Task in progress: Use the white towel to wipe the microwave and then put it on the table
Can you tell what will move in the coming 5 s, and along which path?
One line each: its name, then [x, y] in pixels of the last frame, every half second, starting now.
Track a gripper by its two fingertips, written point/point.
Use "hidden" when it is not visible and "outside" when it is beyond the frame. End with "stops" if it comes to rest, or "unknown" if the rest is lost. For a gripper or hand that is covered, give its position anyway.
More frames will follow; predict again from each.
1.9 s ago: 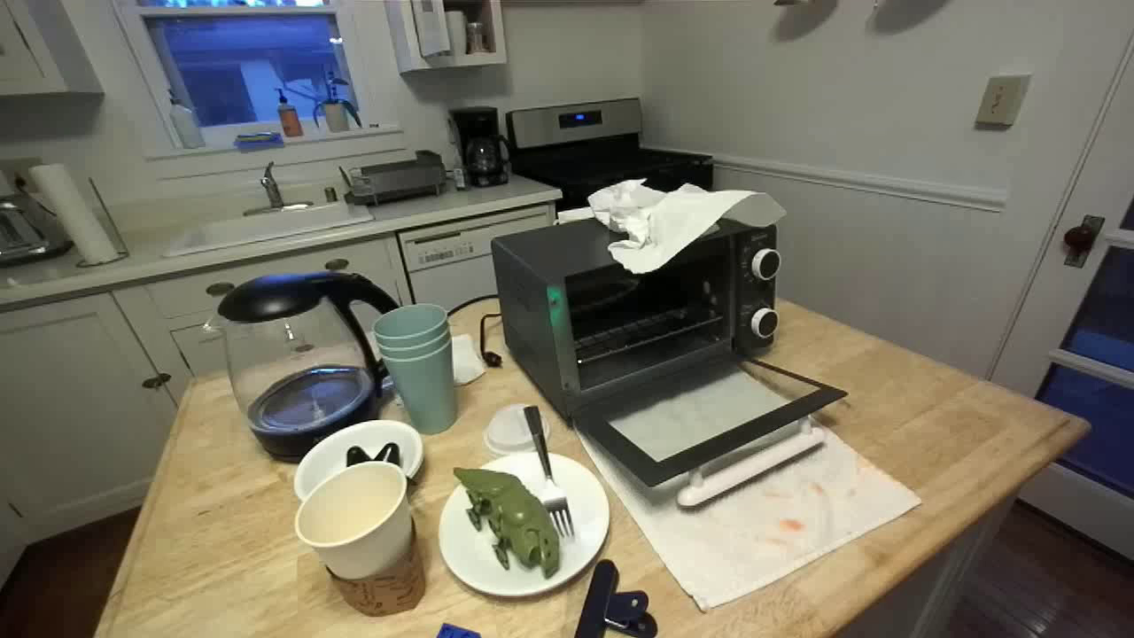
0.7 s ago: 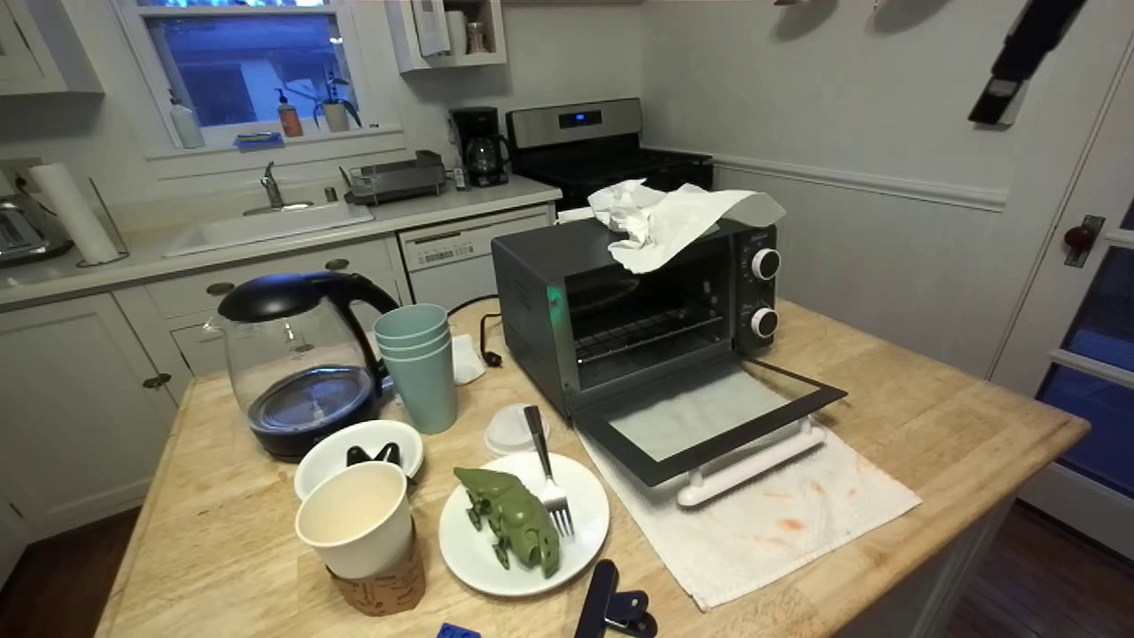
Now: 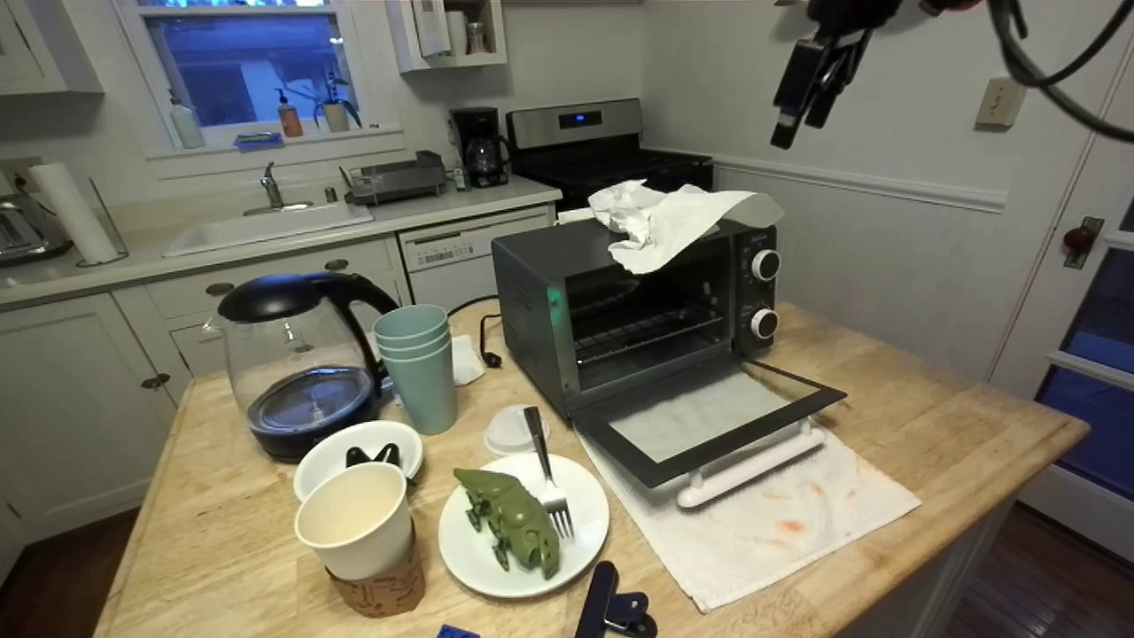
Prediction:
white paper towel: [677, 220] [677, 220] [677, 220] [666, 218] [656, 211] [619, 213] [579, 217] [535, 232] [535, 240] [550, 213] [584, 157]
gripper: [816, 123]/[784, 143] [756, 152]/[717, 171] [750, 156]/[711, 174] [726, 189]/[686, 203] [702, 219]/[685, 225] [665, 228]/[664, 228] [609, 236]/[608, 236] [555, 245]/[554, 245] [563, 254]/[562, 254] [576, 215]/[575, 215] [602, 150]/[601, 150]

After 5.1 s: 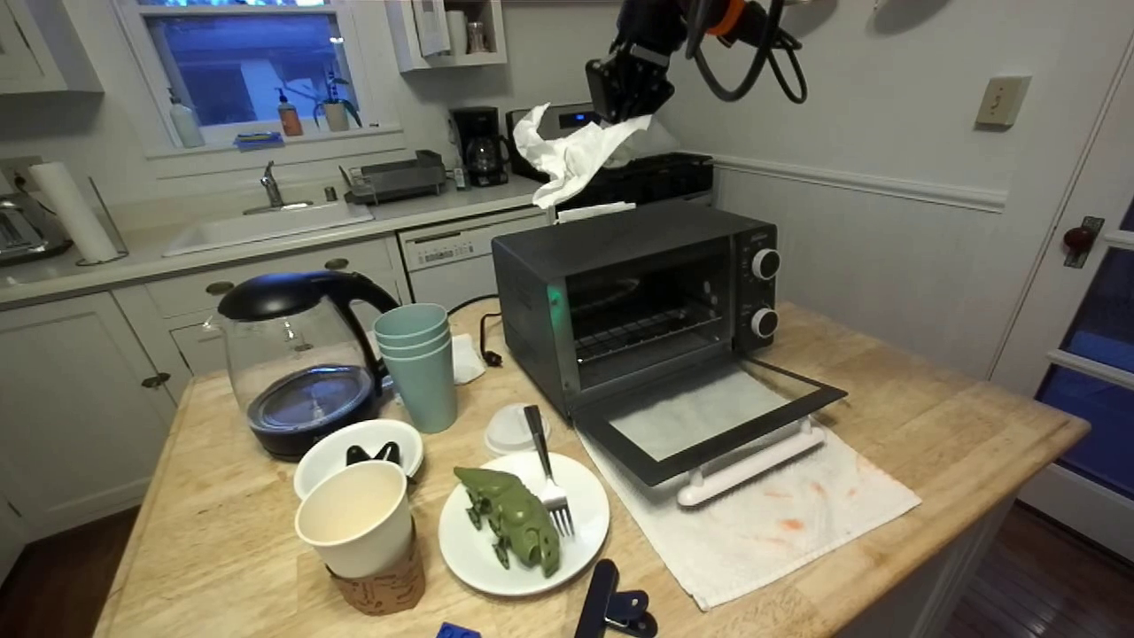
white paper towel: [588, 149] [607, 184] [607, 208] [580, 214] [532, 232] [498, 249] [520, 223] [551, 197] [656, 206] [805, 217] [953, 252]
gripper: [609, 152]/[608, 152] [636, 198]/[635, 198] [640, 220]/[639, 221] [605, 231]/[604, 231] [556, 244]/[555, 244] [526, 265]/[525, 264] [525, 233]/[524, 233] [574, 201]/[573, 201] [681, 213]/[679, 212] [818, 222]/[816, 222] [988, 240]/[986, 241]

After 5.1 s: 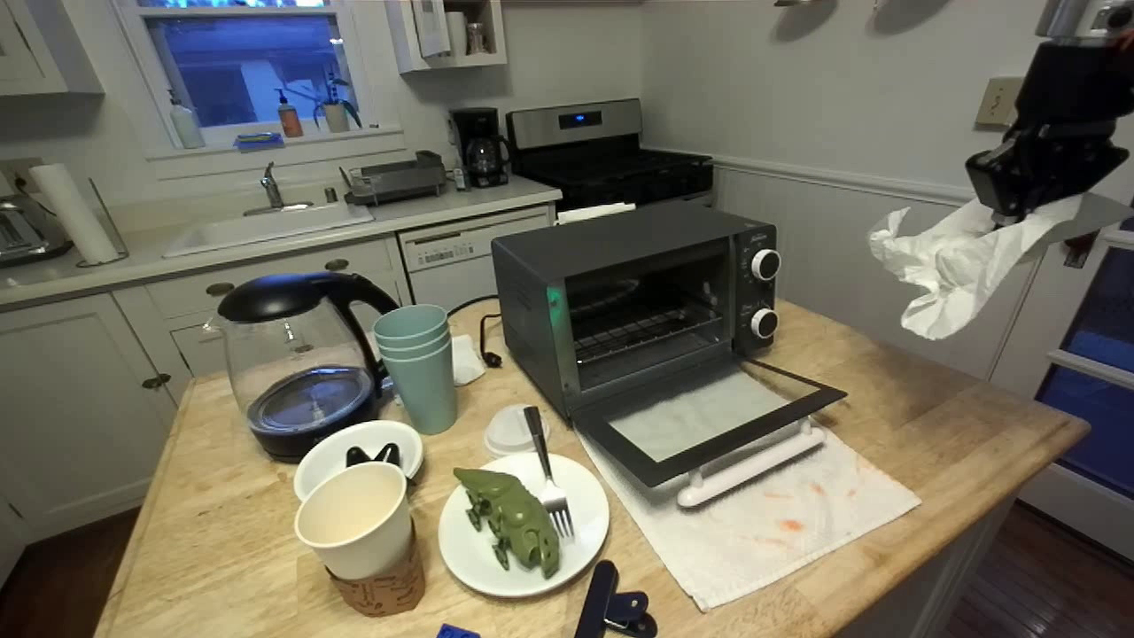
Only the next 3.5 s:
white paper towel: [973, 257] [982, 268] [961, 291] [925, 320] [888, 341] [866, 366] stops
gripper: [1003, 246]/[1001, 246] [1014, 254]/[1012, 254] [1010, 288]/[1008, 288] [961, 318]/[959, 318] [898, 334]/[897, 334] [888, 344]/[866, 347] [910, 324]/[862, 332] [958, 251]/[904, 272]

